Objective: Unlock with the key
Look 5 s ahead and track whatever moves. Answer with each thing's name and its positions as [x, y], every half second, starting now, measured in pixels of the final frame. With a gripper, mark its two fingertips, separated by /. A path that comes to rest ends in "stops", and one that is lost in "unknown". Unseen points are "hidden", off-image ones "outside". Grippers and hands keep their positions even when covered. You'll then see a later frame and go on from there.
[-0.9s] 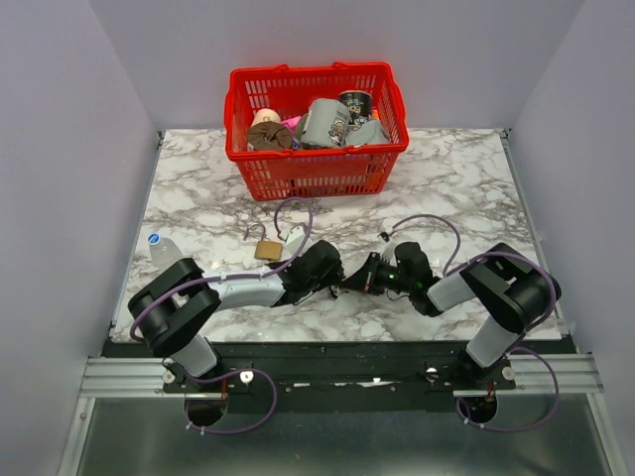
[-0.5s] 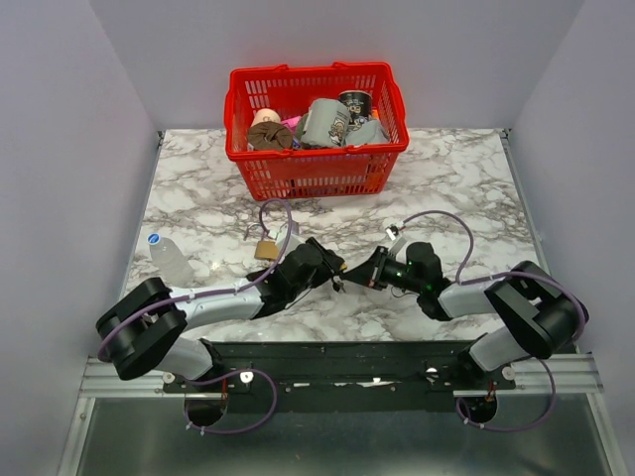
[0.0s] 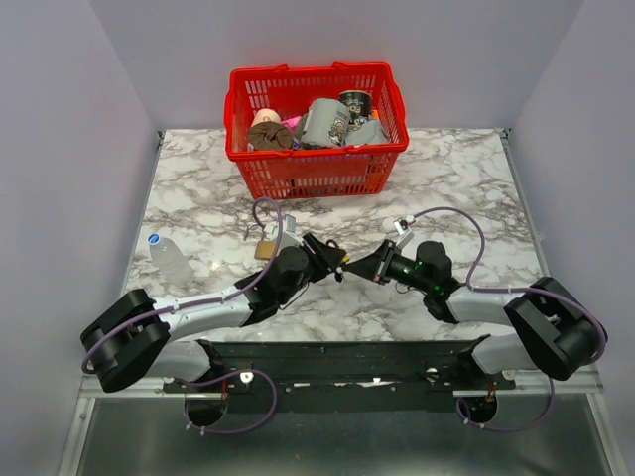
yellow padlock with black shackle: [339, 255] [340, 249] [337, 249] [338, 262] [347, 282] [343, 288] [340, 289] [338, 289] [332, 265] [327, 259] [315, 265]
small keys on a ring: [341, 274] [342, 270] [335, 270] [330, 283] [332, 303] [333, 307] [331, 306] [331, 307] [322, 283] [315, 279] [299, 282]
robot's left gripper: [334, 258]/[345, 253] [336, 253]/[347, 250] [334, 247]/[348, 244] [333, 259]/[345, 261] [347, 281]/[348, 290] [346, 284]/[344, 293] [343, 283]/[341, 292] [342, 282]/[341, 292] [326, 260]/[335, 269] [317, 253]/[329, 261] [305, 260]/[318, 266]
robot's right gripper: [347, 263]/[347, 263] [349, 260]/[349, 260] [362, 243]/[372, 243] [364, 233]/[379, 220] [354, 262]/[353, 234] [350, 289]/[342, 264] [346, 286]/[343, 278] [345, 281]/[344, 279] [339, 263]/[340, 262] [335, 255]/[336, 254] [333, 254]/[343, 247]

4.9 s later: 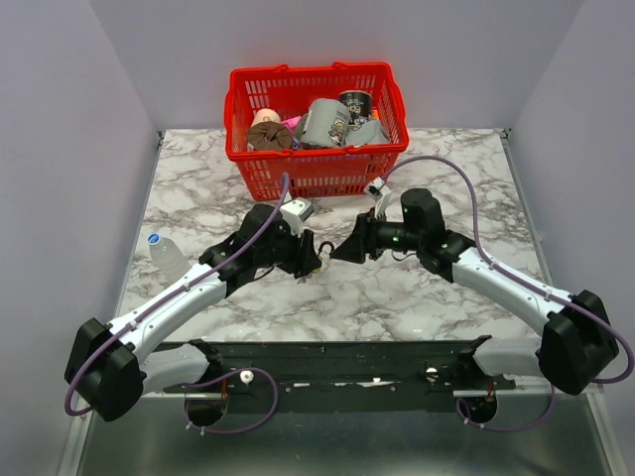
yellow padlock with black shackle: [319, 261] [305, 278] [306, 280] [305, 268] [303, 260] [302, 255] stops
small keys on a ring: [304, 278] [288, 295] [291, 301] [295, 287] [295, 279] [296, 273] stops
robot's left gripper: [308, 256]/[321, 262] [293, 278]/[308, 281] [297, 286]/[312, 288] [297, 265]/[312, 267] [296, 258]/[311, 260] [292, 253]/[307, 255] [292, 251]/[307, 253] [286, 252]/[313, 256] [290, 227]/[321, 231] [263, 213]/[295, 212] [231, 200]/[263, 198]
robot's right gripper: [332, 255]/[341, 249] [337, 256]/[350, 249] [342, 260]/[355, 252] [348, 261]/[363, 252] [354, 258]/[370, 249] [355, 259]/[371, 250] [355, 258]/[372, 249] [355, 259]/[372, 249] [357, 257]/[377, 247] [382, 239]/[404, 237] [409, 222]/[434, 220]

